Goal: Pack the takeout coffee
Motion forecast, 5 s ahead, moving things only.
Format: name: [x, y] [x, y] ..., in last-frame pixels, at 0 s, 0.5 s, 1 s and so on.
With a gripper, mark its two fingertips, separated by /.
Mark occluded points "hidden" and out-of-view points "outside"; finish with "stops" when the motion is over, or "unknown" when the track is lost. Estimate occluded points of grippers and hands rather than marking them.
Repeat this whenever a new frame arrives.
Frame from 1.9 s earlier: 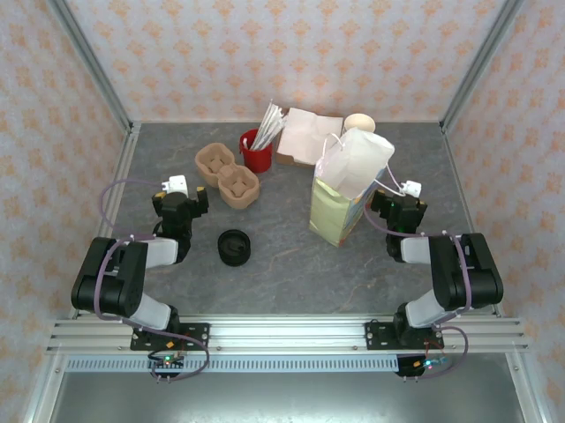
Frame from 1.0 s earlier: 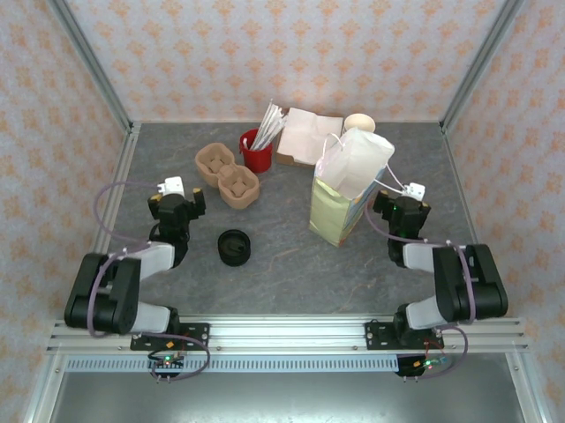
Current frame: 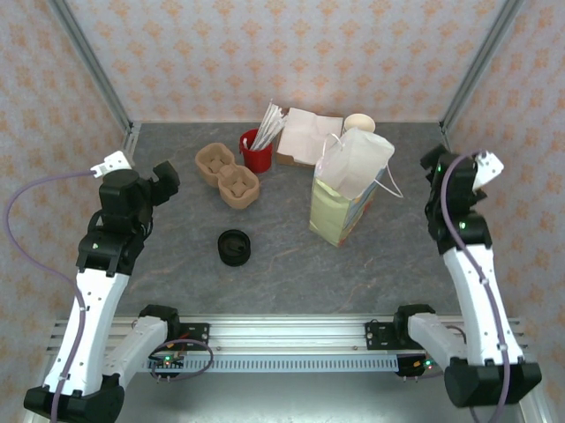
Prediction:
colorful paper bag: [347, 185] [347, 185] [342, 186] [305, 181] stops
green paper cup: [357, 135] [357, 135] [357, 135] [357, 135] [357, 135] [357, 135] [357, 135] [357, 135] [356, 131] [356, 124] [365, 117]
robot's left gripper: [128, 184]/[163, 166] [157, 190]/[189, 178] [160, 191]/[192, 179] [160, 192]/[192, 180] [159, 196]/[191, 183] [156, 193]/[189, 181] [150, 197]/[184, 183] [149, 197]/[182, 183] [148, 200]/[181, 186] [147, 200]/[181, 186] [145, 204]/[179, 190]
robot's right gripper: [444, 153]/[469, 182] [392, 132]/[413, 157] [354, 146]/[373, 166] [314, 160]/[333, 178] [342, 131]/[363, 149] [370, 111]/[387, 125] [369, 122]/[382, 130] [367, 125]/[379, 132] [369, 128]/[375, 132] [373, 121]/[373, 121] [385, 113]/[385, 113]

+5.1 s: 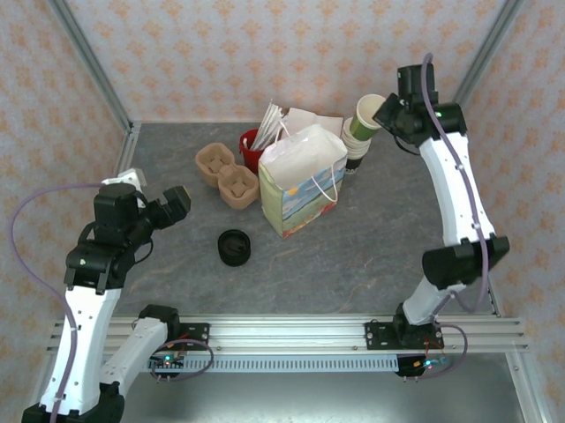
green paper cup: [367, 117] [374, 194] [328, 256] [314, 254] [305, 253] stops
black cup lid: [234, 244] [234, 244] [234, 244] [234, 244] [234, 244] [234, 244] [234, 244] [232, 241] [237, 237] [254, 239] [271, 241]
robot's left gripper: [147, 206]/[181, 193] [172, 232]/[201, 220] [193, 246]/[219, 238] [203, 241]/[223, 237] [212, 240]/[224, 237] [216, 242]/[225, 240] [216, 242]/[223, 241] [216, 242]/[220, 241] [221, 237]/[224, 236] [241, 241]/[245, 241] [259, 241]/[262, 241]
robot's right gripper: [389, 118]/[389, 118] [398, 195]/[398, 195] [349, 251]/[349, 251] [325, 246]/[325, 246] [322, 249]/[324, 249] [318, 248]/[326, 250] [321, 244]/[333, 246] [330, 236]/[343, 239] [308, 231]/[320, 235] [285, 239]/[296, 243] [284, 239]/[295, 243]

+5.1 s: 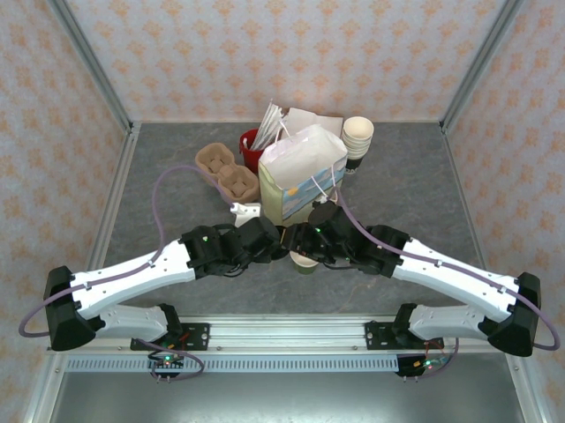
black cup lid: [275, 241] [278, 241] [281, 242] [283, 242] [290, 240] [306, 239] [314, 240] [308, 246] stops
robot's left gripper: [260, 241]/[263, 241] [263, 241]/[267, 241] [265, 241]/[268, 241] [266, 242]/[269, 242] [263, 238]/[281, 239] [258, 223]/[278, 233] [272, 235]/[284, 257] [284, 240]/[291, 259] [287, 239]/[293, 257] [291, 245]/[294, 255] [294, 249]/[294, 252]
robot's right gripper: [285, 238]/[296, 242] [290, 239]/[299, 242] [294, 240]/[298, 242] [297, 241]/[298, 242] [306, 238]/[306, 238] [323, 238]/[323, 238] [331, 238]/[331, 238] [326, 243]/[326, 243] stops

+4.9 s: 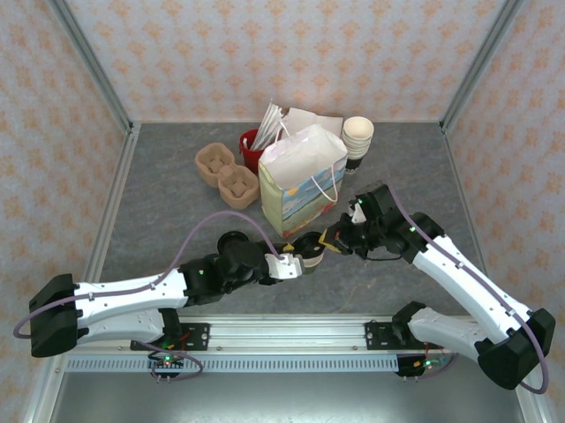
robot's left gripper: [293, 249]/[294, 252] [299, 248]/[300, 252] [291, 238]/[293, 241] [289, 253]/[291, 253] [297, 255]/[299, 254] [296, 257]/[298, 256] [294, 260]/[300, 257] [293, 262]/[302, 259] [288, 258]/[305, 253] [281, 247]/[301, 243] [283, 249]/[304, 246]
robot's right gripper: [324, 242]/[324, 242] [333, 224]/[343, 232] [347, 222]/[358, 229] [338, 230]/[349, 236] [330, 235]/[340, 241] [322, 234]/[334, 242] [318, 233]/[330, 242] [316, 234]/[331, 243] [317, 238]/[330, 246] [317, 242]/[330, 249] [318, 247]/[331, 255]

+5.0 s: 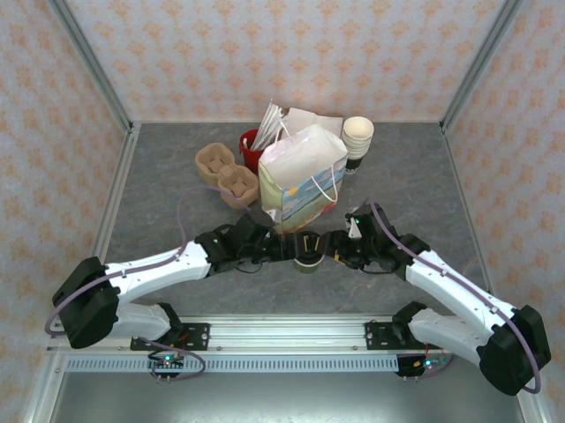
robot's right gripper: [318, 247]/[332, 255] [317, 250]/[330, 257] [317, 254]/[332, 261] [318, 250]/[334, 257] [322, 233]/[338, 239] [315, 222]/[330, 226] [308, 218]/[321, 221] [306, 220]/[319, 223] [305, 229]/[319, 232] stops

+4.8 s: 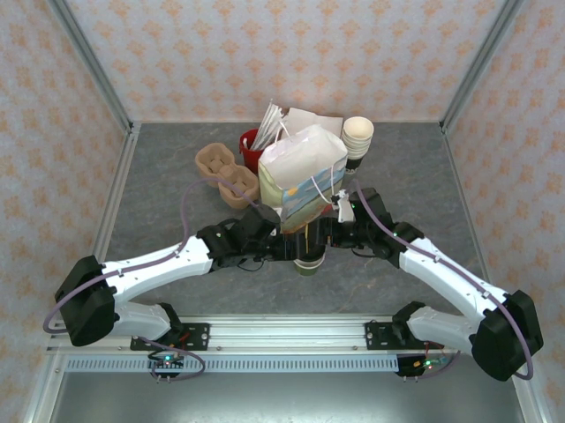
robot's left gripper: [285, 248]/[304, 247] [282, 243]/[302, 243] [288, 237]/[307, 239] [295, 232]/[314, 236] [299, 232]/[317, 237] [299, 234]/[317, 239] [294, 236]/[313, 242] [288, 235]/[306, 243] [268, 235]/[287, 243] stops
robot's right gripper: [307, 232]/[319, 234] [306, 232]/[319, 233] [312, 232]/[325, 233] [319, 228]/[330, 230] [323, 229]/[334, 231] [323, 231]/[334, 233] [318, 234]/[330, 236] [310, 225]/[323, 227] [308, 227]/[320, 229] [307, 231]/[318, 232] [307, 233]/[318, 234]

